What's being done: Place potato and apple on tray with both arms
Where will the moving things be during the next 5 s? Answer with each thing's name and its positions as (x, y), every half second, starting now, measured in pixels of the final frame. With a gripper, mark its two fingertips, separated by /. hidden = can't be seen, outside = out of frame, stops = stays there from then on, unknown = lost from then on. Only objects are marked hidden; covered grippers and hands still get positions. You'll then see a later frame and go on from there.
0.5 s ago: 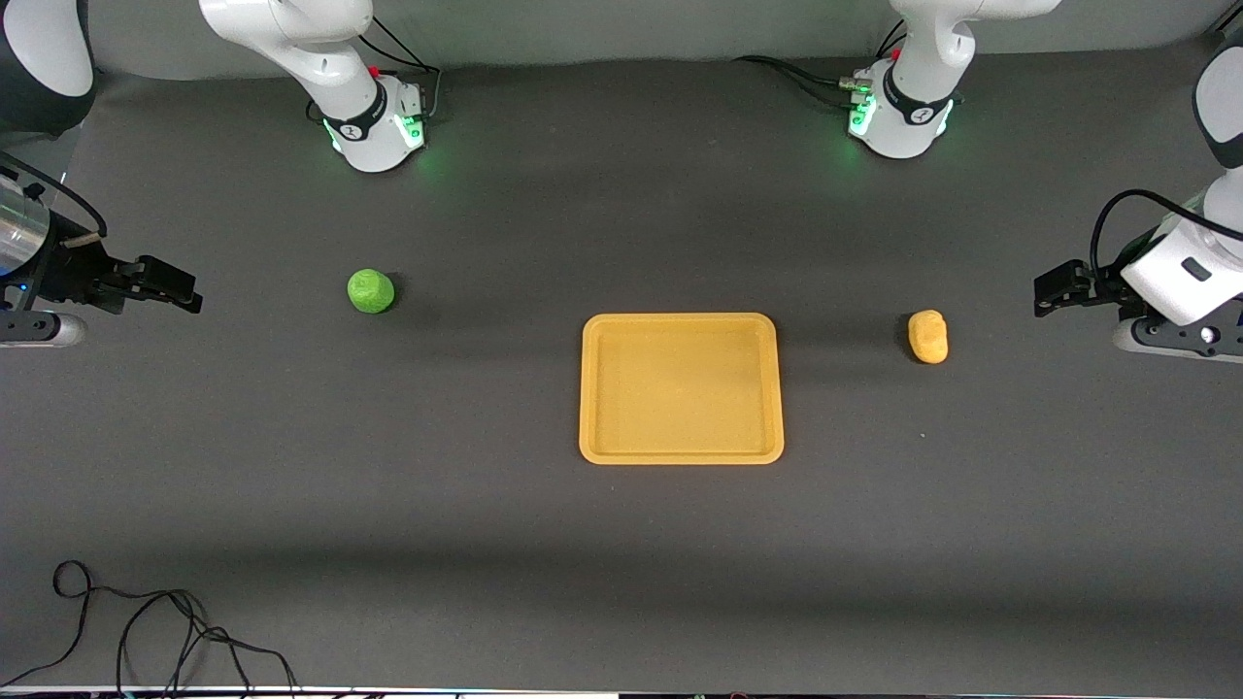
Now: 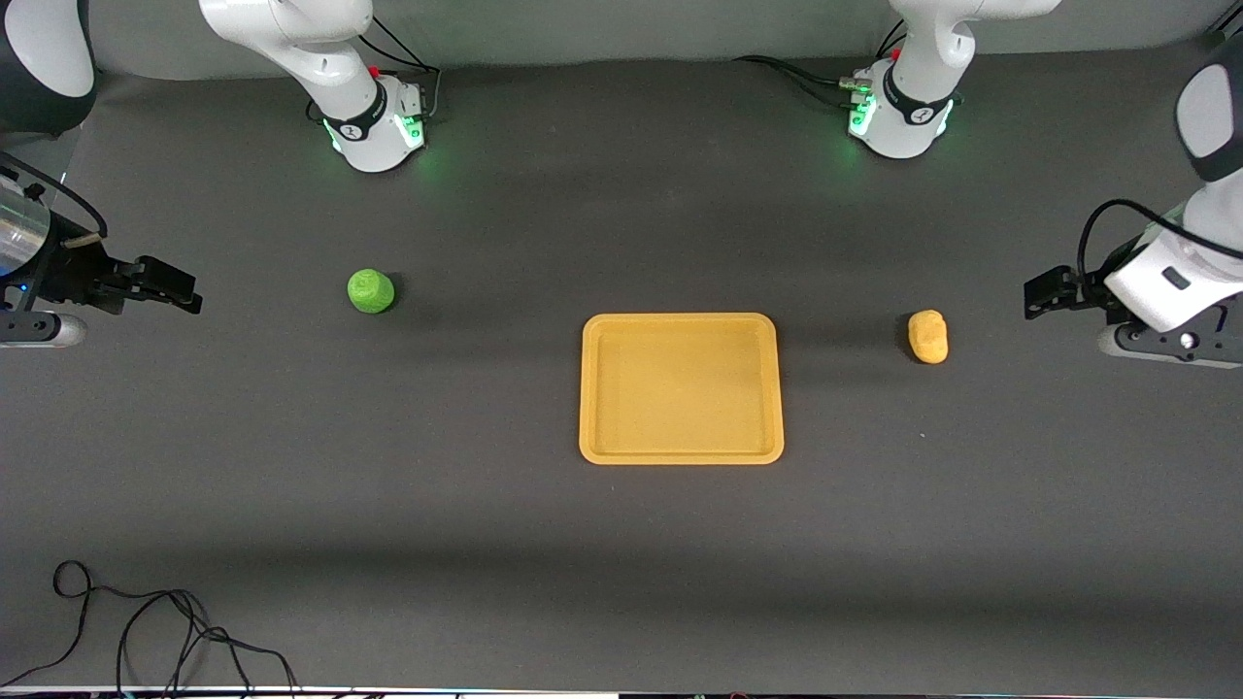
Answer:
green apple: (371, 291) (371, 291) (371, 291) (371, 291) (371, 291) (371, 291) (371, 291) (371, 291) (371, 291) (362, 293) (297, 279)
yellow potato: (928, 336) (928, 336) (928, 336) (921, 338) (865, 351) (809, 365) (759, 377) (754, 381) stops
robot's left gripper: (1031, 313)/(1107, 320) (965, 341)/(1026, 348) (923, 322)/(975, 328) (917, 322)/(957, 331) (922, 331)/(949, 338) (824, 328)/(856, 333) (739, 365)/(768, 370) (732, 367)/(761, 371) (730, 369)/(775, 376) (743, 386)/(799, 394) (915, 403)/(986, 404)
robot's right gripper: (124, 307)/(196, 307) (143, 307)/(212, 306) (226, 250)/(289, 245) (254, 201)/(312, 196) (264, 209)/(321, 204) (307, 257)/(359, 252) (327, 281)/(376, 276) (335, 302)/(380, 301) (342, 294)/(388, 292) (343, 294)/(375, 293) (270, 278)/(310, 276)

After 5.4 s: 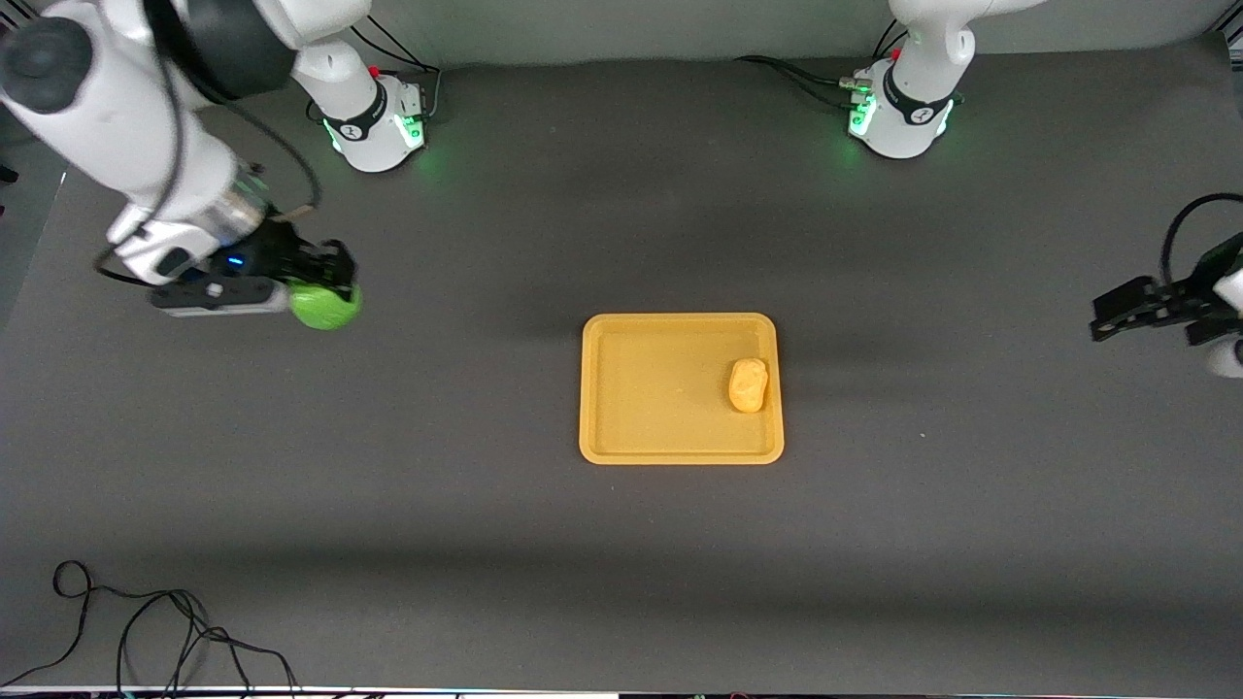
green apple: (324, 299) (564, 319) (675, 326) (684, 368) (676, 383) (676, 384) hidden (676, 384) stops
robot's left gripper: (1094, 335)/(1182, 339) (1094, 337)/(1180, 342) (1084, 344)/(1168, 350) (1081, 334)/(1165, 341) (1070, 332)/(1154, 340) (1051, 326)/(1133, 332) (1071, 325)/(1154, 329) (1105, 324)/(1186, 324) stops
robot's right gripper: (299, 299)/(345, 297) (544, 320)/(590, 326) (667, 323)/(706, 331) (670, 370)/(705, 376) (661, 383)/(696, 389) (660, 384)/(695, 390) (644, 391)/(695, 400) (588, 356)/(649, 374) (403, 338)/(474, 349) (220, 321)/(289, 326) (135, 315)/(205, 318)

